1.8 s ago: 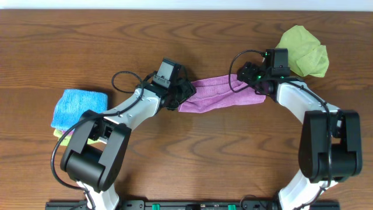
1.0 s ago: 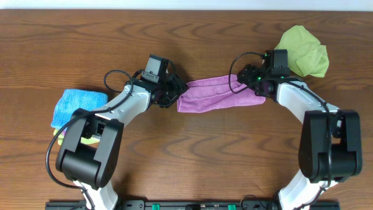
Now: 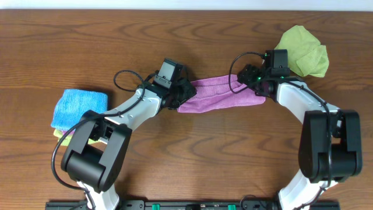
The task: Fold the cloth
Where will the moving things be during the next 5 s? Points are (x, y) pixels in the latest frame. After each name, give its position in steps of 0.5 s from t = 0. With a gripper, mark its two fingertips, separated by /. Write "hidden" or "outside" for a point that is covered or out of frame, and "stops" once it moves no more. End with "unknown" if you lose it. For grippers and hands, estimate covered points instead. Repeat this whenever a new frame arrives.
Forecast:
purple cloth: (221, 93) (218, 93) (215, 93) (214, 93) (212, 91) (210, 89) stops
robot's left gripper: (185, 97)/(195, 90) (190, 96)/(191, 95) (184, 93)/(184, 92) (182, 88)/(183, 88) (178, 84)/(179, 84) (176, 78)/(176, 78) (166, 85)/(186, 73) (155, 90)/(174, 77) (143, 105)/(167, 93) (142, 108)/(167, 100) (146, 103)/(172, 98)
robot's right gripper: (239, 74)/(252, 83) (239, 74)/(252, 83) (238, 78)/(252, 86) (233, 76)/(247, 84) (232, 73)/(245, 81) (232, 72)/(245, 80) (232, 72)/(246, 80) (238, 76)/(256, 86) (244, 98)/(266, 111) (238, 100)/(256, 111) (237, 94)/(253, 106)

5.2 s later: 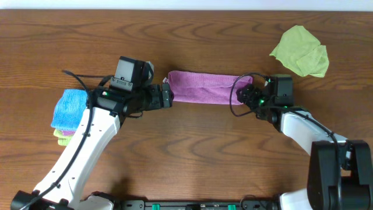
purple cloth: (209, 88) (209, 88) (209, 88) (209, 88) (210, 89) (210, 88) (209, 87) (202, 86) (197, 86) (192, 85) (188, 84)
robot's left gripper: (147, 100)/(173, 95) (149, 91)/(175, 88) (164, 74)/(164, 74) (173, 81)/(174, 81) (177, 91)/(177, 90) (177, 91)/(177, 91) (177, 92)/(177, 91) (177, 92)/(177, 91) (174, 87)/(175, 86) (160, 73)/(161, 73) (146, 69)/(146, 68)
robot's right gripper: (238, 91)/(251, 102) (235, 94)/(244, 102) (239, 96)/(243, 99) (239, 95)/(243, 99) (240, 97)/(241, 97) (240, 96)/(240, 96) (231, 84)/(231, 84) (214, 84)/(214, 84) (211, 81)/(211, 81) (201, 81)/(201, 81) (186, 82)/(186, 82)

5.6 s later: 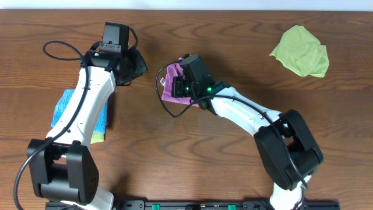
robot's left gripper: (138, 69)/(138, 69) (137, 70)/(138, 70) (137, 71)/(138, 70) (137, 71)/(138, 70) (134, 73)/(145, 68) (134, 81)/(154, 70) (141, 85)/(162, 72) (142, 93)/(163, 77) (149, 102)/(164, 85) (152, 106)/(165, 89) (156, 106)/(169, 90)
robot's right gripper: (174, 84)/(174, 84) (168, 85)/(168, 85) (157, 89)/(174, 88) (154, 91)/(178, 89) (180, 75)/(206, 77) (227, 89)/(258, 88) (249, 138)/(277, 143) (261, 139)/(287, 150) stops

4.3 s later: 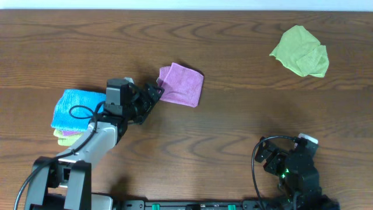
purple cloth: (180, 85) (180, 85) (180, 85) (180, 85) (181, 84) (181, 84) (181, 85) (182, 81) (173, 75) (141, 70) (119, 73)
robot's left gripper: (151, 107)/(163, 90) (157, 107)/(171, 91) (154, 104)/(167, 88) (153, 102)/(168, 86) (154, 100)/(167, 84) (162, 96)/(174, 80) (169, 97)/(171, 95) (172, 94)/(173, 94) (165, 79)/(165, 79) (135, 69)/(135, 68) (115, 69)/(116, 68)

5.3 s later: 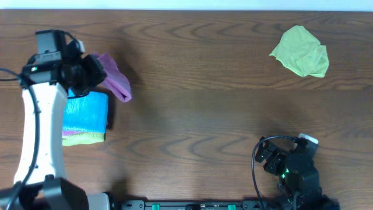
purple cloth: (108, 76) (97, 75) (94, 77) (93, 87) (87, 92) (88, 102) (87, 109) (85, 111) stops
robot's left gripper: (103, 74)/(103, 74) (87, 73)/(87, 72) (88, 76)/(88, 75) (85, 87)/(85, 87) (75, 95)/(76, 95) (76, 112)/(76, 111) (73, 119)/(74, 119) (66, 125)/(71, 117) (62, 132)/(74, 109) (58, 120)/(70, 99) (71, 123)/(82, 100)

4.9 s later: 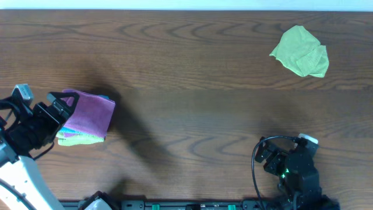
robot's left gripper: (64, 115)/(78, 95) (75, 123)/(91, 105) (94, 98)/(119, 100) (86, 111)/(117, 112) (93, 122)/(123, 124) (97, 121)/(128, 125) (94, 122)/(125, 124) stops
robot's right gripper: (262, 138)/(288, 150) (262, 138)/(288, 150) (262, 139)/(288, 150) (262, 139)/(288, 150) (262, 139)/(288, 150) (262, 139)/(288, 150) (262, 139)/(288, 150) (262, 139)/(288, 150) (264, 141)/(294, 147) (261, 149)/(291, 147) (264, 149)/(295, 147)

